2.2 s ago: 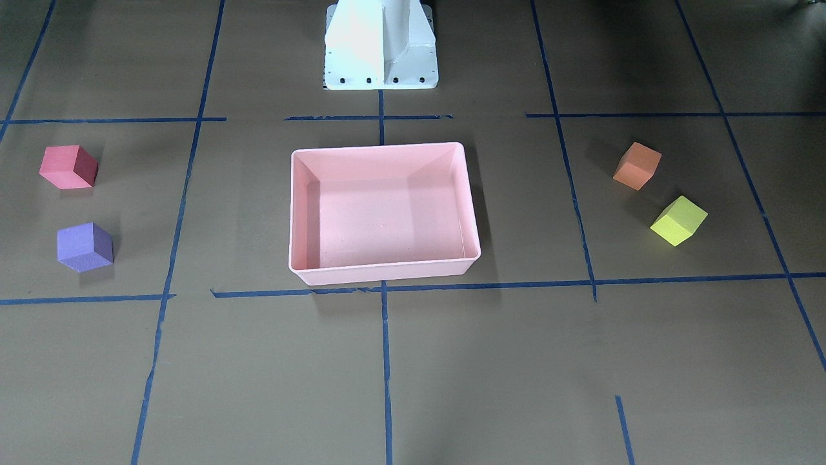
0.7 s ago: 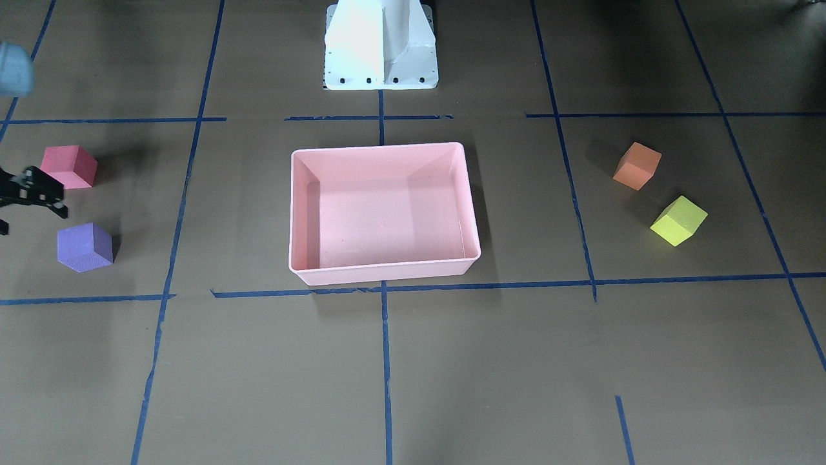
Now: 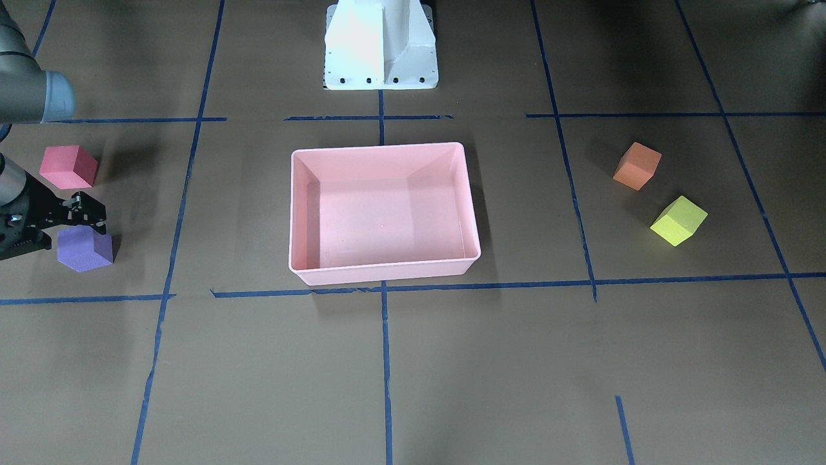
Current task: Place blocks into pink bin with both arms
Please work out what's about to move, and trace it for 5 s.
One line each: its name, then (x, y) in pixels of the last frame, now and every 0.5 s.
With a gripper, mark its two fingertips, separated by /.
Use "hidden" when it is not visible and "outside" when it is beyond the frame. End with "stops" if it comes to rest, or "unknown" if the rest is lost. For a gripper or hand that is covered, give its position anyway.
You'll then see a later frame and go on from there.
purple block: (85, 247) (107, 251) (128, 254) (200, 235) (297, 205) (359, 186) stops
robot's left gripper: outside outside outside outside outside outside outside/(803, 160) (752, 215)/(707, 190) (720, 230)/(679, 205) (708, 232)/(669, 207) (695, 236)/(658, 211)
robot's right gripper: (103, 231)/(52, 245) (116, 237)/(70, 250) (134, 246)/(102, 255) (237, 247)/(204, 250) (349, 208)/(316, 205) (389, 180)/(347, 176) (378, 172)/(329, 172) (321, 182)/(269, 187) (290, 184)/(237, 191) (285, 185)/(232, 192) (283, 185)/(230, 192)

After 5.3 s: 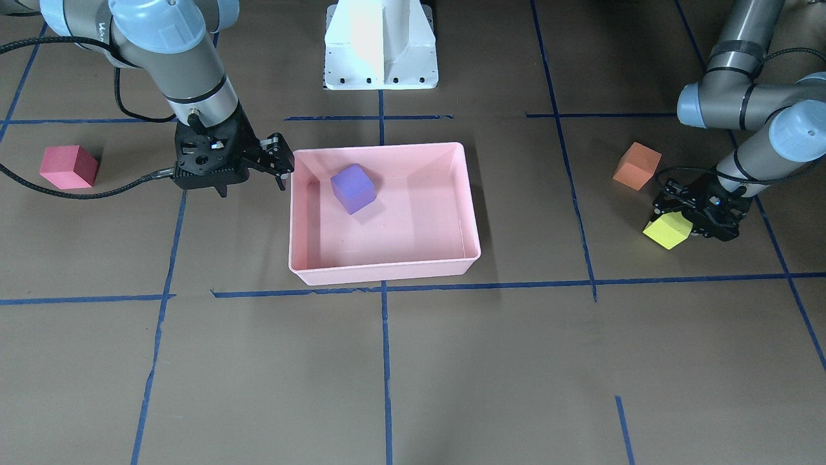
yellow block: (672, 225) (612, 210) (552, 195) (495, 189) (443, 202) (426, 207) stops
red block: (68, 167) (68, 167) (68, 167) (68, 167) (68, 167) (68, 167) (68, 167) (68, 167) (68, 167) (118, 175) (179, 186)
robot's left gripper: (677, 237)/(653, 223) (650, 238)/(626, 225) (602, 224)/(574, 215) (480, 184)/(448, 180) (452, 173)/(402, 171) (452, 172)/(401, 170) (452, 172)/(401, 170) (453, 172)/(402, 170) (454, 173)/(403, 171) (471, 170)/(421, 164) (538, 157)/(490, 143)
robot's right gripper: (281, 186)/(227, 193) (239, 190)/(183, 201) (121, 175)/(61, 192) (31, 143)/outside (20, 156)/outside (52, 169)/(3, 175) (74, 166)/(26, 173) (84, 164)/(37, 171) (92, 164)/(47, 172) (118, 169)/(86, 176) (209, 178)/(175, 183)

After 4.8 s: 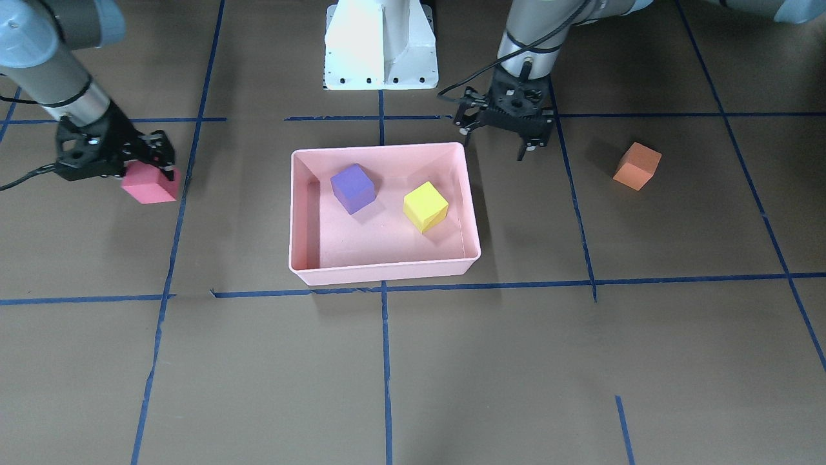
red block: (151, 181) (234, 195) (318, 209) (401, 223) stops
orange block: (636, 165) (636, 165) (636, 165) (636, 165) (636, 165) (636, 165) (638, 166) (641, 167) (620, 166) (598, 166) (576, 165)
robot's left gripper: (513, 162)/(464, 149) (587, 143)/(541, 128) (635, 137)/(592, 119) (646, 166)/(606, 147) (662, 170)/(621, 152) (670, 177)/(629, 160) (665, 183)/(624, 167) (652, 179)/(613, 164) (637, 174)/(611, 163) (628, 166)/(604, 156) (581, 174)/(552, 166)
robot's right gripper: (173, 178)/(141, 184) (281, 166)/(246, 168) (361, 173)/(323, 171) (380, 175)/(329, 172) (378, 176)/(327, 173) (368, 177)/(318, 174) (361, 177)/(311, 174) (359, 178)/(310, 174) (359, 178)/(309, 174) (346, 181)/(293, 180) (273, 177)/(217, 184)

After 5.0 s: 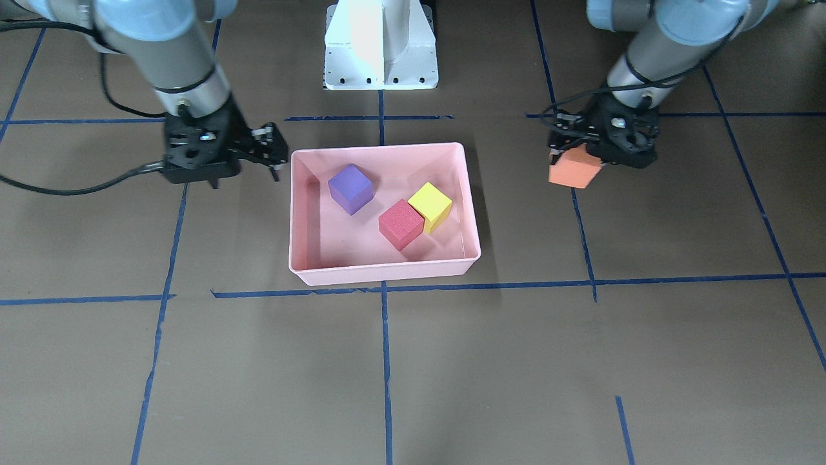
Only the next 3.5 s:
orange block: (576, 165) (459, 176) (342, 187) (334, 199) (327, 211) (321, 220) stops
robot's left gripper: (581, 174)/(552, 166) (456, 182)/(425, 179) (356, 190)/(324, 191) (422, 191)/(370, 185) (582, 200)/(530, 184) (782, 198)/(727, 178) outside outside
robot's right gripper: (273, 177)/(217, 184) (173, 178)/(112, 192) (106, 172)/(43, 190) (48, 161)/outside outside outside stops

